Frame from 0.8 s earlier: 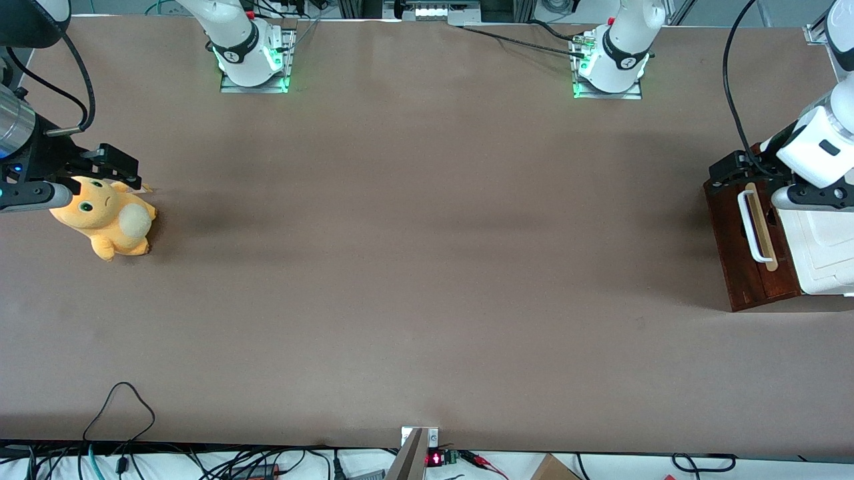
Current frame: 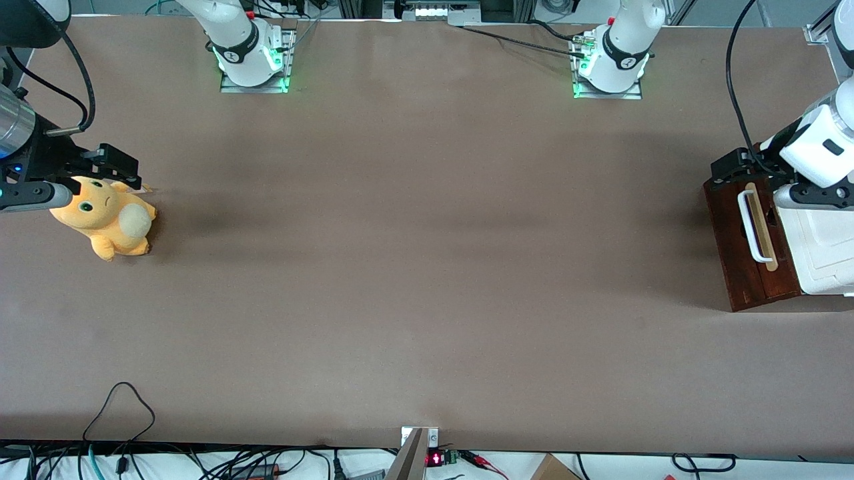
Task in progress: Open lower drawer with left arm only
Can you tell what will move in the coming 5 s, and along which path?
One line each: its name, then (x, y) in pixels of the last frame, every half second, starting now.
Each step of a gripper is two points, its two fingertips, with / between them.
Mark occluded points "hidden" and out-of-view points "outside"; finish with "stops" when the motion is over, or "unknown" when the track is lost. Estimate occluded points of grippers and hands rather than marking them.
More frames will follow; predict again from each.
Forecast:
gripper: (712, 186)/(765, 188) (705, 186)/(756, 188) (707, 186)/(759, 188) (712, 193)/(772, 187) (711, 205)/(754, 189) (715, 212)/(748, 197) (717, 219)/(742, 205) (735, 229)/(760, 216) (738, 236)/(766, 225) (747, 232)/(770, 223) (753, 228)/(768, 222)

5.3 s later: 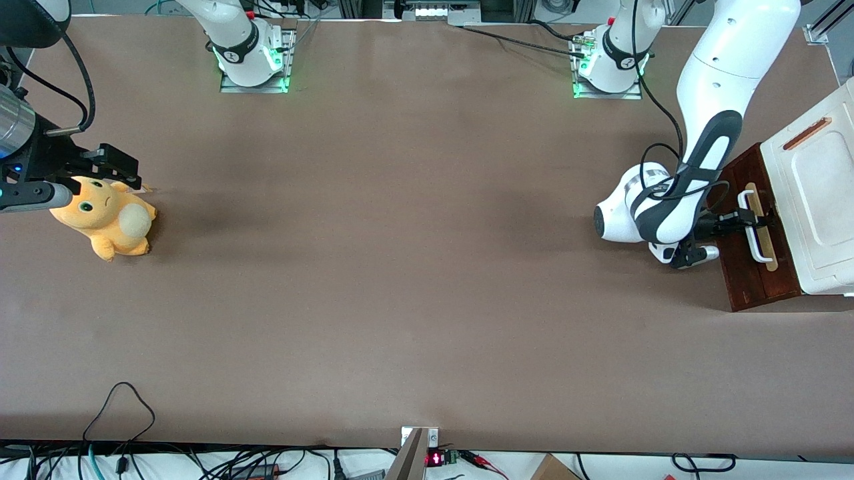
wooden drawer with white handle: (793, 224) (793, 224) (791, 224) (779, 225) (755, 227) stops
gripper: (754, 227)/(767, 222) (757, 225)/(766, 222) (758, 225)/(764, 222) (742, 228)/(747, 225) (717, 230)/(723, 228) (708, 232)/(715, 229) (678, 232)/(705, 223) (650, 235)/(693, 224) (648, 224)/(699, 217) (683, 207)/(735, 208) (691, 199)/(745, 200)

